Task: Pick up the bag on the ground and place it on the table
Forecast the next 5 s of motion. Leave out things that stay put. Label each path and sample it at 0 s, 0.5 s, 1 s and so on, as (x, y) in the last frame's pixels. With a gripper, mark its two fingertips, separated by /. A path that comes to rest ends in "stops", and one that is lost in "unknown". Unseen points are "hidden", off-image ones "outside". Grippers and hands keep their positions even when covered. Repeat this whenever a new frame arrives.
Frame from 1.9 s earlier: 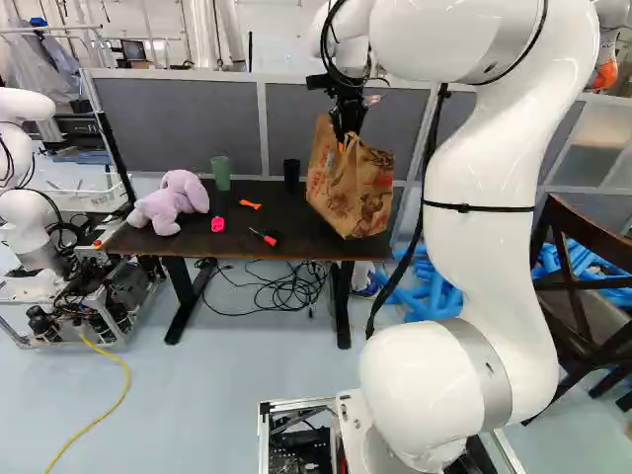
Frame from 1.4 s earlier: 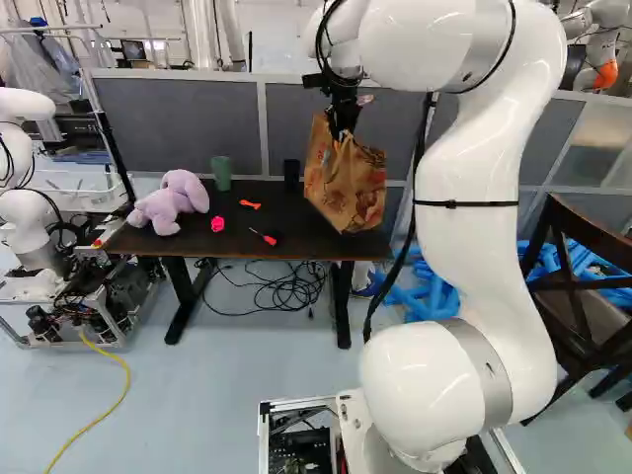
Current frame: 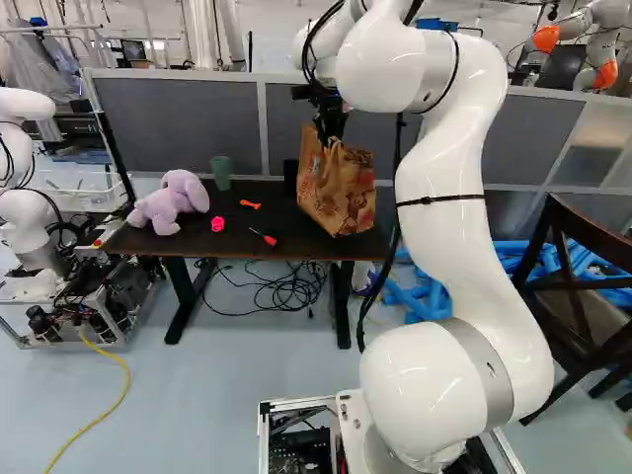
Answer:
brown paper bag: (336, 184) (334, 192) (333, 200) (333, 201) (333, 203) (334, 204) (334, 204) (334, 204) (334, 204) (334, 203) (331, 196)
robot's right gripper: (331, 161)/(332, 161) (329, 170)/(330, 169) (328, 179)/(328, 179) (327, 185)/(328, 184) (320, 186)/(335, 179) (309, 179)/(334, 167) (304, 171)/(332, 161) (309, 163)/(338, 152) (313, 154)/(343, 144) stops

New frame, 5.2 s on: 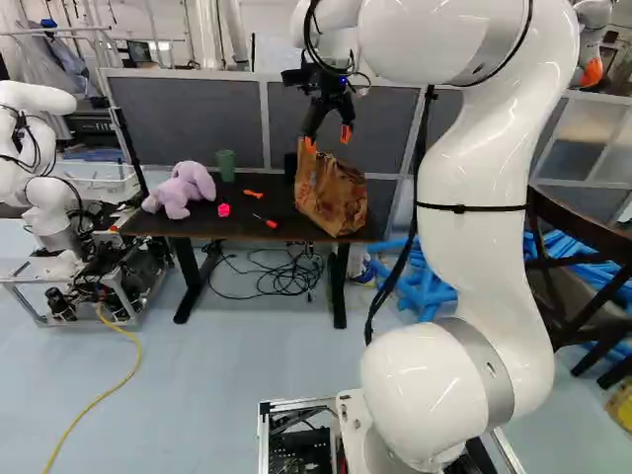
brown paper bag: (330, 192) (327, 181) (324, 172) stops
robot's right gripper: (313, 154)/(343, 143) (313, 154)/(343, 143) (313, 154)/(343, 143) (313, 154)/(343, 143) (313, 155)/(343, 144) (313, 158)/(343, 146) (312, 163)/(343, 151) (311, 170)/(343, 158) (311, 178)/(345, 166) (313, 187)/(348, 177) (316, 195)/(353, 187)

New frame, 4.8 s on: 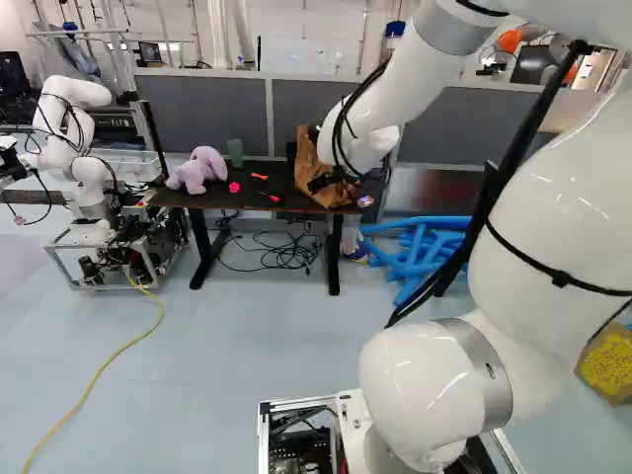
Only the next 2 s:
robot's right gripper: (314, 192)/(351, 183) (318, 199)/(357, 193) (322, 205)/(362, 201) (325, 209)/(367, 207) (326, 212)/(369, 210)

